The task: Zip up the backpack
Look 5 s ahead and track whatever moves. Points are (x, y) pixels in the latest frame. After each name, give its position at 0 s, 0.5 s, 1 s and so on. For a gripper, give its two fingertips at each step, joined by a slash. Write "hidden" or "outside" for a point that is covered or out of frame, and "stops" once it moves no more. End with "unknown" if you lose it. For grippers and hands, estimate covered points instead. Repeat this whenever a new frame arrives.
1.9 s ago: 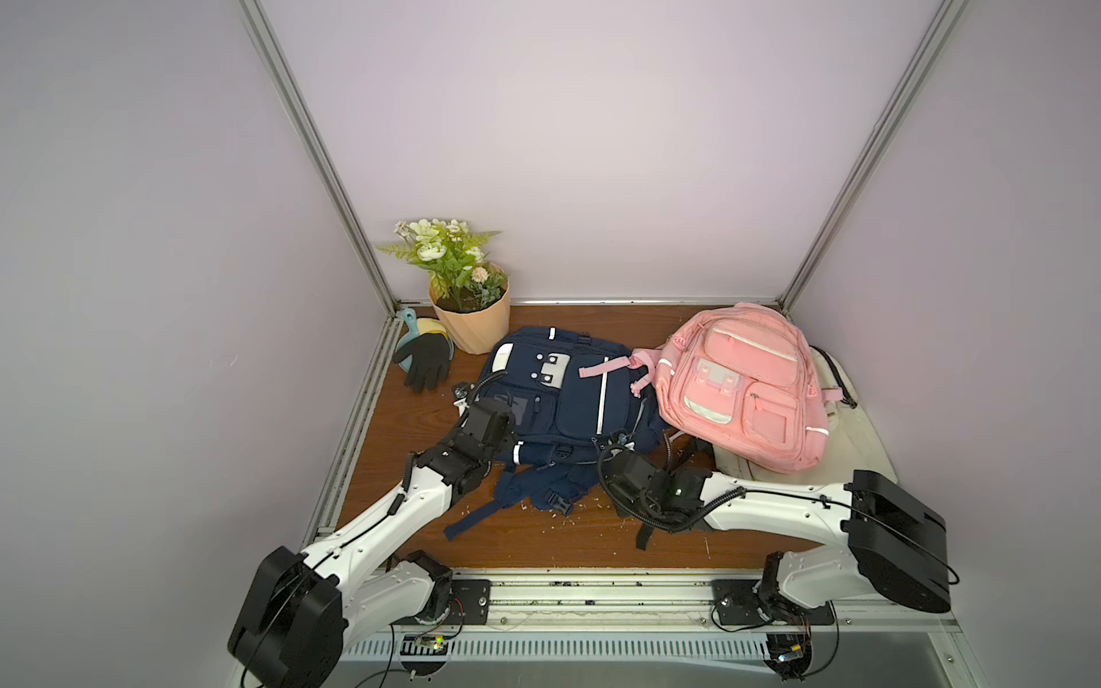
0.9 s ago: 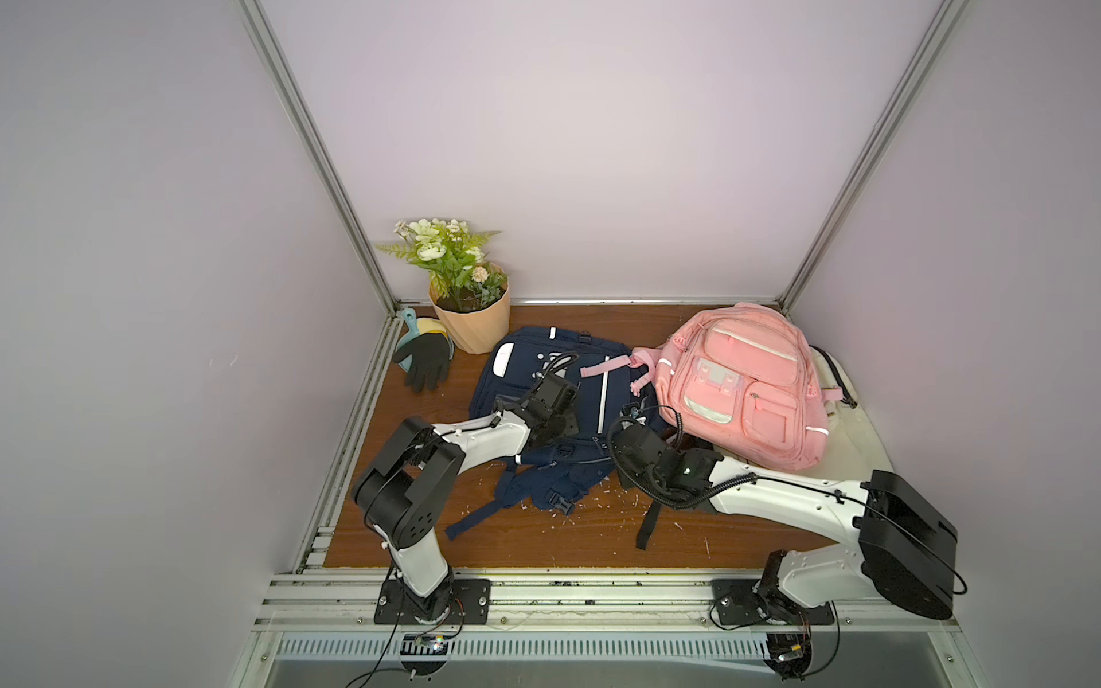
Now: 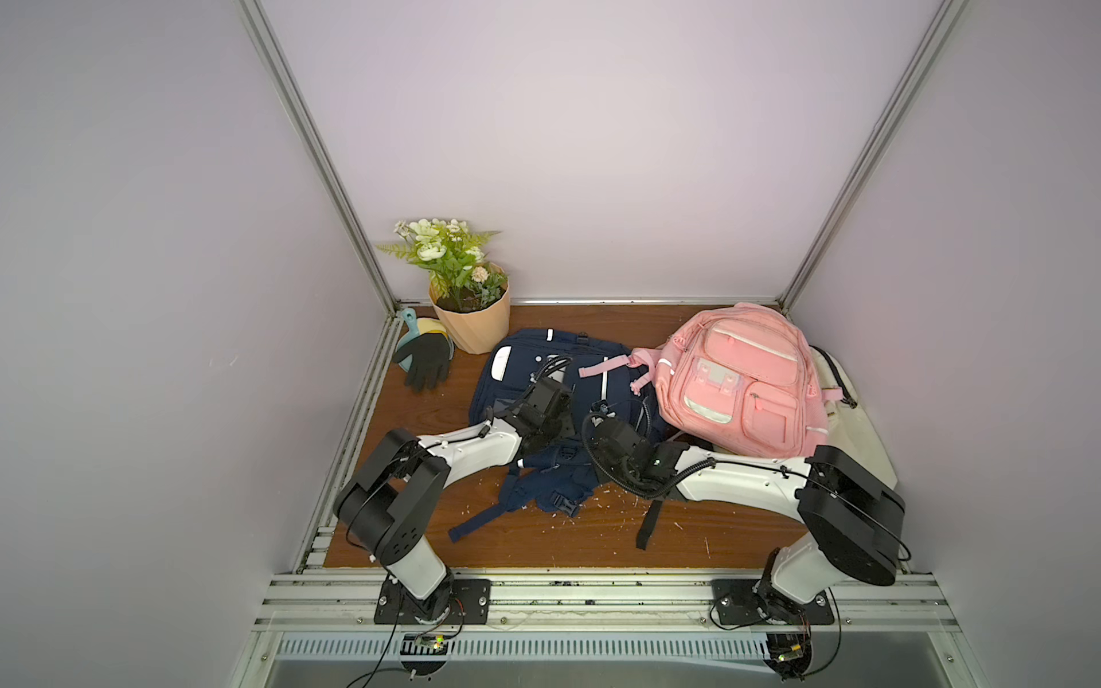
navy blue backpack: (559, 411) (550, 420) (549, 420) (547, 419) (540, 425) (537, 427) (535, 428) (533, 431) (532, 433) (526, 442) (547, 447)
robot's left gripper: (565, 422)/(567, 421) (555, 420)/(557, 420) (544, 416)/(547, 416) (530, 404)/(533, 403) (535, 419)/(538, 418) (536, 424)/(539, 423) (557, 431)/(588, 437) (584, 441)/(603, 451) (586, 451)/(592, 456) (579, 461)/(584, 466) (594, 476)/(598, 482)
robot's right gripper: (592, 452)/(604, 449) (612, 443)/(614, 443) (604, 436)/(605, 435) (580, 420)/(581, 420) (619, 419)/(620, 418) (611, 416)/(612, 416) (612, 441)/(612, 441) (614, 444)/(614, 443) (613, 441)/(614, 441) (609, 450)/(609, 450) (633, 429)/(633, 428)

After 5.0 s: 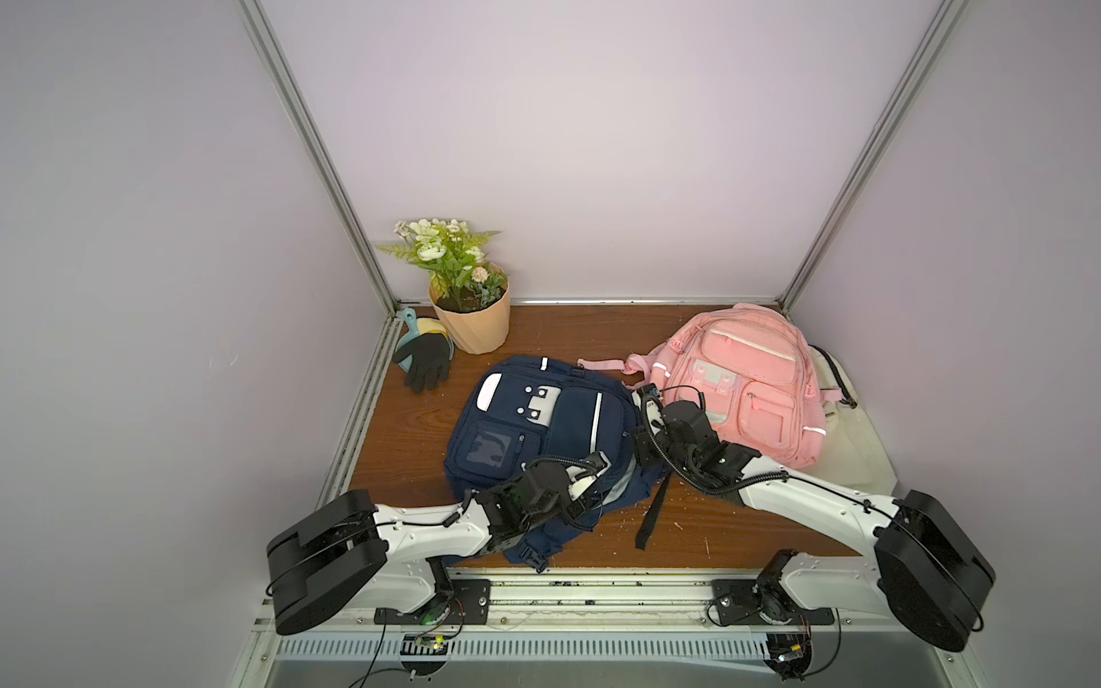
navy blue backpack: (547, 447) (557, 439) (566, 430) (560, 427) (556, 431) (550, 436) (546, 444) (545, 448) stops
robot's left gripper: (594, 476)/(598, 482) (596, 481)/(599, 487) (561, 456)/(577, 472) (558, 445)/(588, 468) (595, 444)/(614, 466) (597, 458)/(599, 461) (584, 470)/(587, 473) (587, 476)/(589, 479) (584, 493)/(585, 496) stops
robot's right gripper: (633, 429)/(633, 428) (641, 409)/(642, 408) (646, 439)/(647, 439) (631, 457)/(632, 457) (628, 457)/(628, 457) (633, 450)/(633, 450) (638, 423)/(638, 423) (637, 423)/(640, 422) (629, 453)/(638, 448) (618, 483)/(624, 474) (617, 484)/(623, 475)

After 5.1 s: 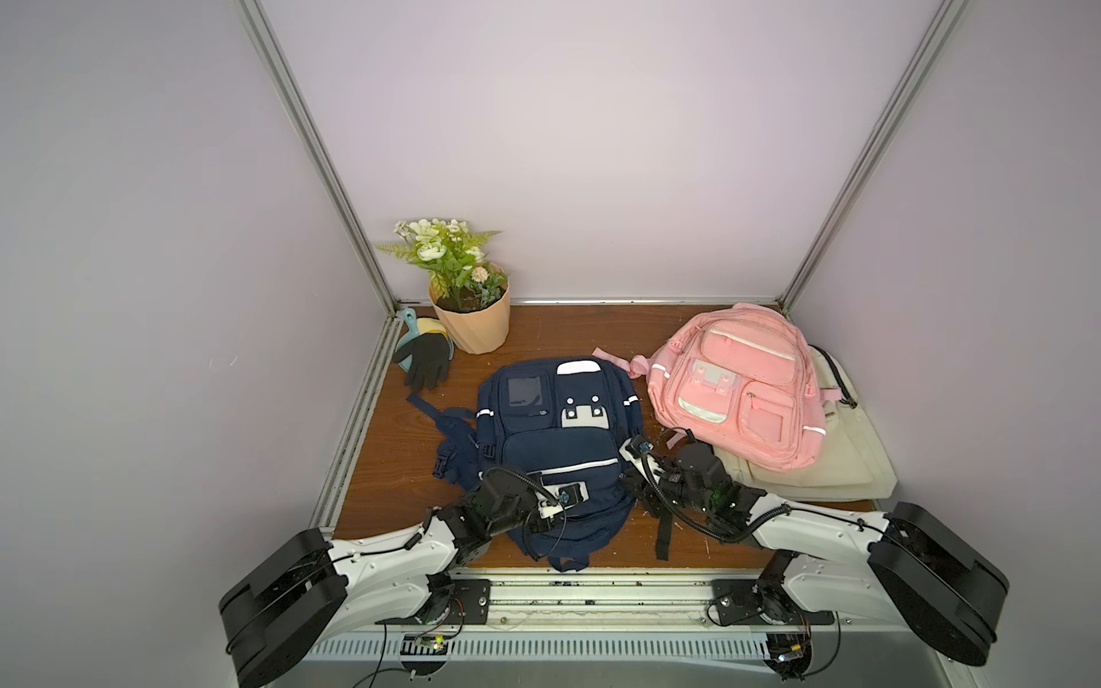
navy blue backpack: (549, 456) (547, 456) (544, 453) (542, 451) (542, 451) (542, 451) (545, 449) (552, 444) (568, 432) stops
robot's left gripper: (576, 490)/(577, 493) (576, 490)/(576, 494) (576, 483)/(577, 486) (585, 454)/(596, 474) (514, 408)/(554, 416) (472, 423)/(505, 411) (492, 421)/(499, 418) (493, 429)/(496, 427) (515, 440)/(517, 439) stops
robot's right gripper: (616, 485)/(621, 478) (626, 463)/(627, 462) (614, 441)/(615, 440) (616, 437)/(625, 432) (620, 466)/(639, 465) (618, 476)/(635, 478) (618, 471)/(619, 471) (628, 422)/(630, 422) (620, 378)/(634, 379) (571, 459)/(586, 452) (569, 501)/(578, 496)

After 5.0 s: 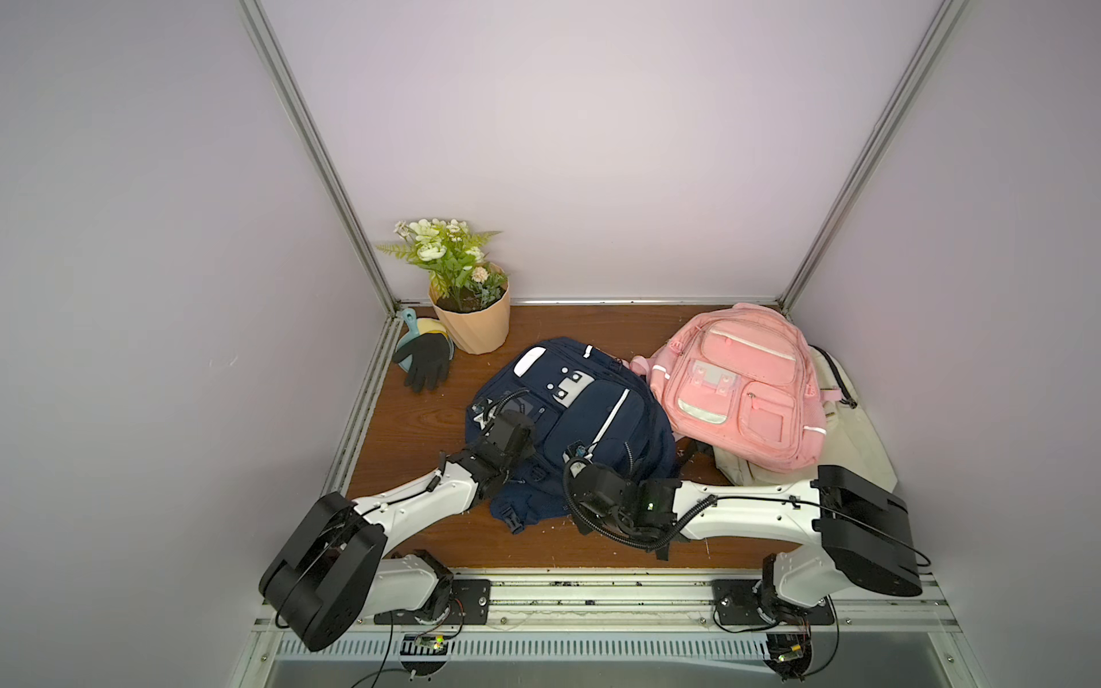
robot's right gripper: (569, 501)/(578, 496) (582, 494)/(592, 490) (587, 482)/(603, 477) (604, 472)/(613, 469) (594, 476)/(606, 468) (582, 480)/(591, 472) (576, 477)/(583, 472) (583, 481)/(585, 480) (587, 481)/(589, 480) (579, 490)/(584, 486) (575, 492)/(582, 487)

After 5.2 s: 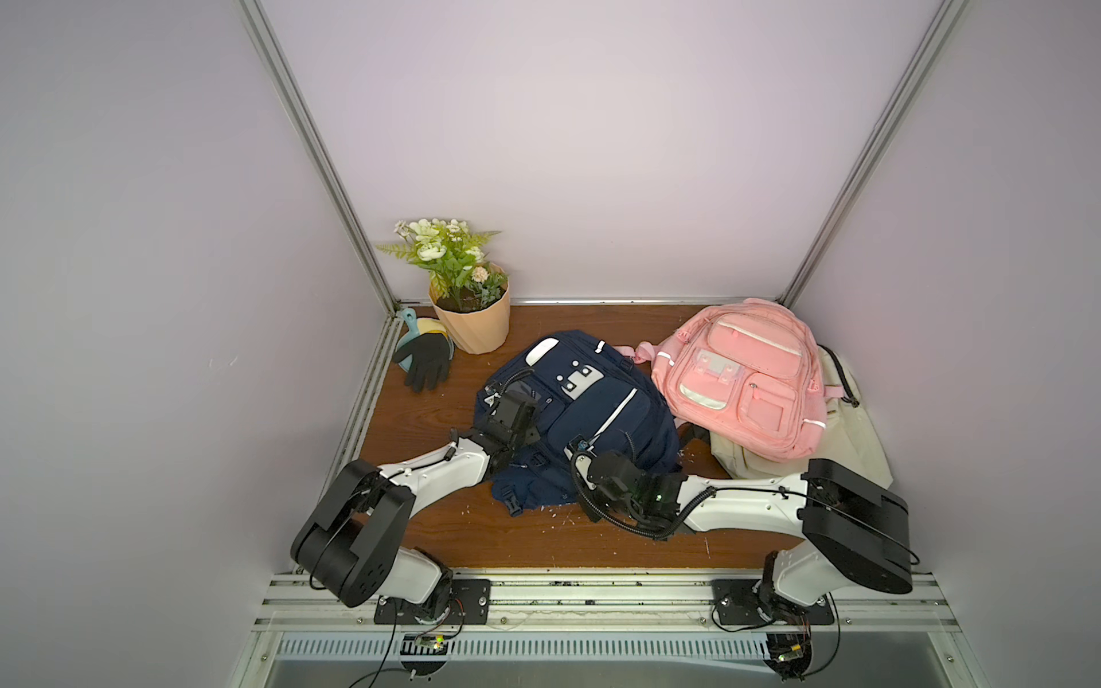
robot's left gripper: (523, 426)/(526, 425) (522, 426)/(525, 425) (522, 422)/(525, 421) (518, 425)/(533, 417) (528, 458)/(543, 449) (531, 457)/(545, 448) (540, 453)/(542, 451) (524, 447)/(526, 446) (517, 468)/(532, 458) (526, 468)/(538, 460) (521, 459)/(523, 457)
robot's right gripper: (572, 490)/(577, 486) (582, 484)/(584, 482) (603, 476)/(605, 476) (582, 485)/(583, 484) (558, 492)/(560, 491) (548, 496)/(550, 495) (547, 495)/(549, 493) (588, 482)/(589, 481) (572, 489)/(574, 488) (559, 499)/(560, 498) (584, 483)/(586, 482)

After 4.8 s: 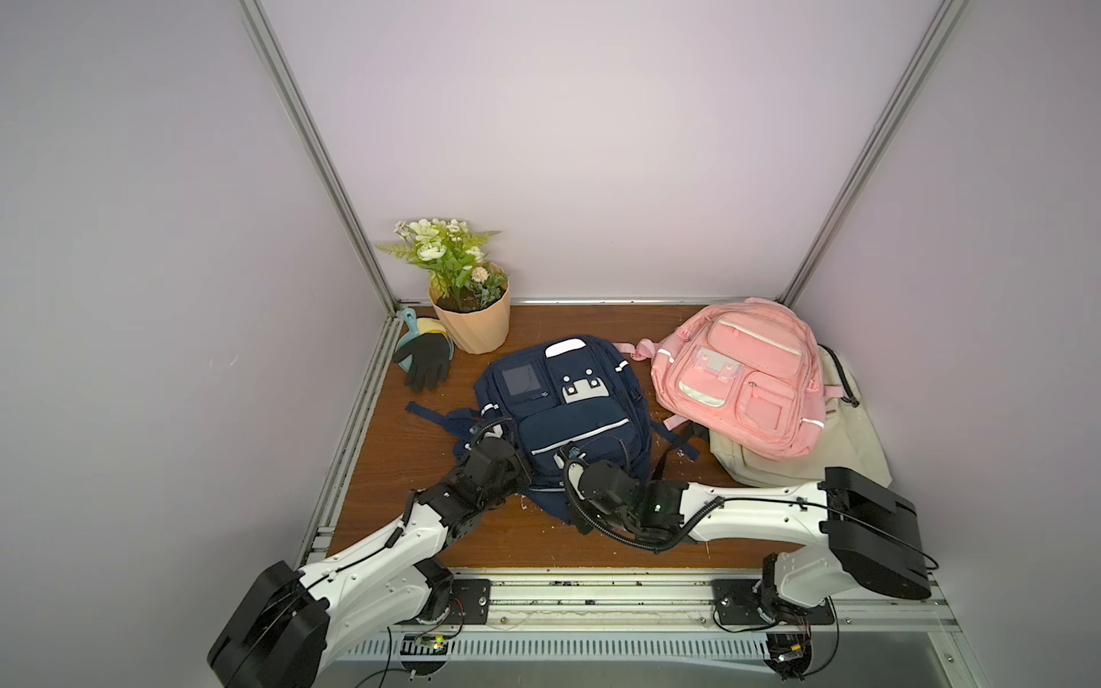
navy blue backpack: (559, 427) (549, 428) (550, 427) (553, 425) (556, 424) (556, 428) (550, 431) (544, 436) (540, 441) (536, 442) (532, 444)
robot's left gripper: (528, 462)/(530, 461) (516, 461)/(519, 459) (518, 444)/(543, 443) (538, 440)/(565, 447) (577, 454)/(595, 470) (584, 461)/(587, 464) (568, 457)/(572, 460) (575, 433)/(596, 450) (587, 453)/(598, 464) (585, 453)/(588, 455) (578, 453)/(580, 455)
robot's right gripper: (565, 494)/(566, 493) (610, 472)/(612, 472) (594, 475)/(596, 474) (592, 472)/(594, 471) (592, 471)/(594, 470) (605, 462)/(606, 462) (630, 440)/(632, 440) (600, 463)/(602, 462) (601, 466)/(602, 465) (610, 450)/(611, 449) (604, 445)/(605, 445)

